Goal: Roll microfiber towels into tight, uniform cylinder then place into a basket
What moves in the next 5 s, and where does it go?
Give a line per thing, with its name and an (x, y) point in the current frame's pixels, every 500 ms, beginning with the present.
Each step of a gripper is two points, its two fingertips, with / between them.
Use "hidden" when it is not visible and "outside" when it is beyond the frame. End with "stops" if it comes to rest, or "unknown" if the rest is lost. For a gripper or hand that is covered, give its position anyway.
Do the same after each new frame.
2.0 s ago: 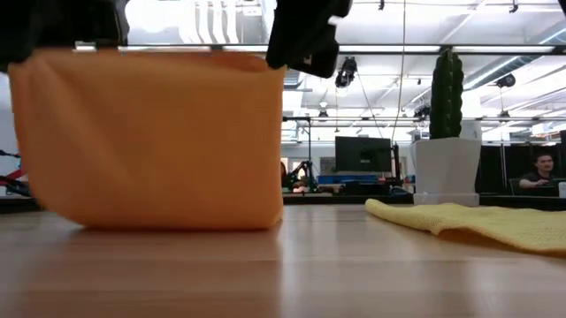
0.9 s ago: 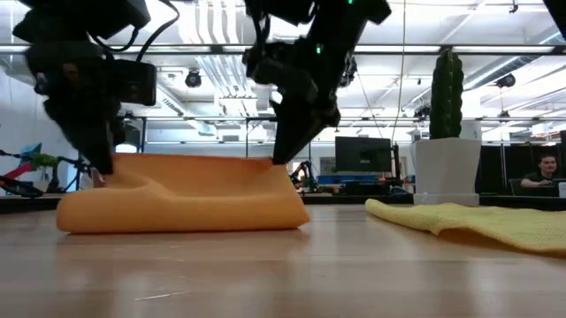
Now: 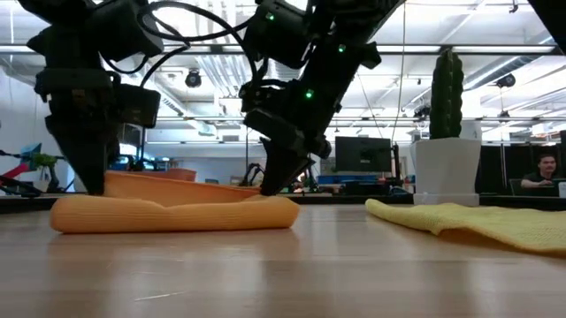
orange microfiber towel: (174, 208) (184, 213) (185, 213) (187, 212) (190, 212) stops
robot's left gripper: (96, 194)/(96, 194) (93, 209)/(92, 208) (98, 169)/(97, 164) (101, 149)/(102, 142) (100, 150)/(101, 143) (130, 107)/(128, 94) (127, 106)/(125, 93) (133, 65)/(123, 47) (95, 114)/(70, 99) (108, 176)/(80, 172) (124, 186)/(104, 184)
robot's right gripper: (264, 197)/(264, 197) (271, 204)/(271, 204) (267, 202)/(274, 200) (268, 189)/(268, 189) (271, 184)/(271, 184) (266, 179)/(269, 178) (267, 138)/(276, 140) (299, 77)/(301, 83) (314, 77)/(308, 91) (311, 146)/(293, 146) (297, 220)/(282, 210)

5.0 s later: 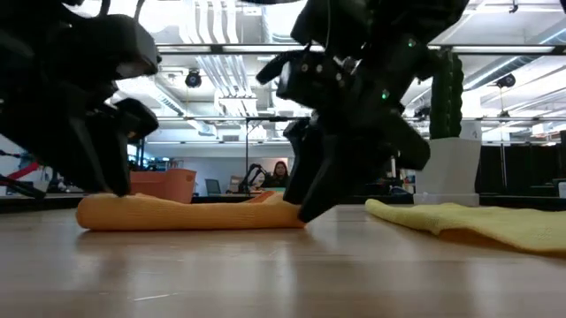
orange microfiber towel: (194, 212) (191, 212) (190, 212) (193, 213) (195, 215) (190, 215) (189, 216) (178, 216) (182, 218) (192, 215) (197, 208)
robot's left gripper: (123, 190)/(102, 189) (144, 141)/(126, 133) (158, 183)/(141, 180) (192, 170)/(184, 169) (149, 216)/(139, 218) (124, 222)/(110, 222) (121, 224)/(106, 224) (116, 228)/(101, 226) (46, 231)/(30, 226) (21, 188)/(18, 186) (88, 122)/(73, 113)
robot's right gripper: (299, 219)/(283, 209) (277, 145)/(269, 147) (270, 205)/(259, 203) (253, 193)/(246, 191) (270, 222)/(264, 219) (291, 212)/(281, 210) (307, 228)/(295, 224) (283, 226)/(279, 224) (306, 220)/(306, 220) (316, 212)/(316, 212) (307, 169)/(307, 169)

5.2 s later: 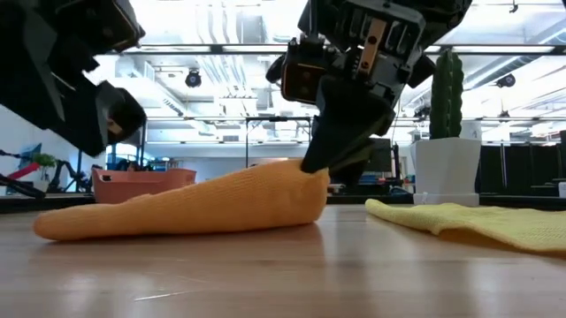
orange microfiber towel: (199, 205) (196, 202) (193, 200) (190, 200) (187, 193) (170, 196) (210, 201) (214, 203) (209, 205) (211, 209) (213, 214)
robot's left gripper: (101, 151)/(66, 128) (133, 199)/(102, 180) (111, 216)/(73, 197) (80, 235)/(36, 224) (68, 237)/(59, 234) (3, 218)/(2, 216) (60, 224)/(59, 223) (31, 241)/(30, 241) (75, 84)/(73, 82) (111, 111)/(84, 96) (111, 230)/(63, 233)
robot's right gripper: (304, 172)/(304, 173) (299, 168)/(299, 168) (286, 158)/(286, 159) (281, 155)/(281, 155) (277, 138)/(277, 138) (290, 155)/(290, 155) (319, 203)/(319, 203) (321, 224)/(321, 224) (328, 221)/(328, 222) (331, 221)/(331, 221) (328, 217)/(329, 217)

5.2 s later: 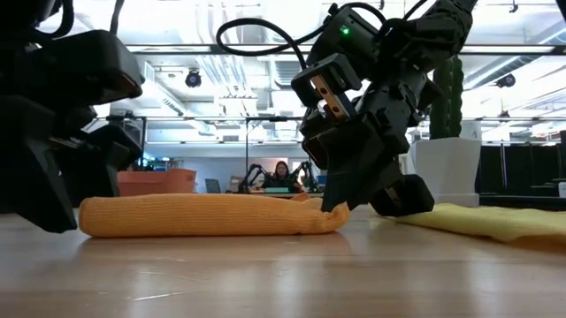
orange microfiber towel: (213, 216) (203, 213) (195, 204) (170, 217) (146, 222) (140, 221) (138, 219) (137, 219) (137, 219) (137, 220) (130, 224)
robot's left gripper: (115, 233)/(74, 235) (111, 235)/(110, 234) (65, 244)/(65, 243) outside outside outside outside outside outside outside outside
robot's right gripper: (328, 216)/(329, 217) (329, 213)/(329, 213) (307, 163)/(307, 163) (313, 130)/(314, 137) (342, 75)/(321, 97) (362, 103)/(324, 111) (335, 211)/(303, 205) (309, 226)/(295, 224) (320, 175)/(320, 177) (307, 185)/(307, 187) (277, 212)/(277, 214)

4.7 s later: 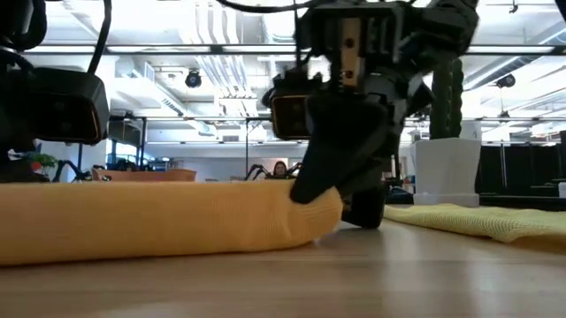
orange microfiber towel: (137, 221) (126, 222) (119, 211) (118, 214) (111, 207) (113, 210) (121, 214) (130, 218) (136, 220) (133, 222) (129, 224)
robot's left gripper: outside outside (8, 31)/outside (74, 90)/(66, 79) (144, 157)/(140, 150) (189, 124)/(186, 117) (134, 205)/(128, 202) (131, 232)/(126, 230) (117, 239)/(111, 236) (101, 239)/(93, 236) (89, 237)/(80, 233)
robot's right gripper: (288, 190)/(288, 191) (278, 212)/(279, 214) (277, 173)/(278, 174) (267, 174)/(268, 176) (267, 169)/(268, 170) (260, 176)/(261, 177) (258, 177)/(258, 178) (266, 180)/(267, 181) (305, 168)/(311, 189) (311, 47)/(296, 57) (283, 130)/(266, 128)

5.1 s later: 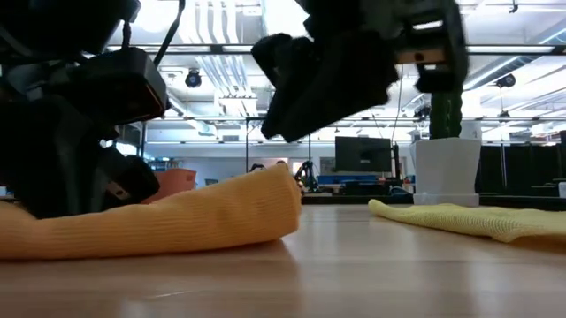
orange microfiber towel: (128, 224) (125, 224) (121, 228) (126, 234) (130, 233) (129, 230) (132, 234) (134, 231) (139, 228) (145, 225) (137, 218)
robot's left gripper: (75, 237)/(65, 232) (71, 245)/(62, 241) (86, 245)/(77, 240) (55, 237)/(45, 231) (11, 230)/outside (80, 100)/(72, 92) (47, 70)/(33, 60) outside (31, 168)/outside (16, 261)/outside outside
robot's right gripper: (284, 134)/(266, 131) (283, 154)/(257, 147) (214, 234)/(198, 222) (253, 251)/(244, 249) (253, 251)/(246, 252) (250, 252)/(250, 252) (263, 254)/(263, 254) (260, 225)/(260, 225) (258, 200)/(257, 200) (248, 190)/(248, 190) (247, 179)/(247, 179)

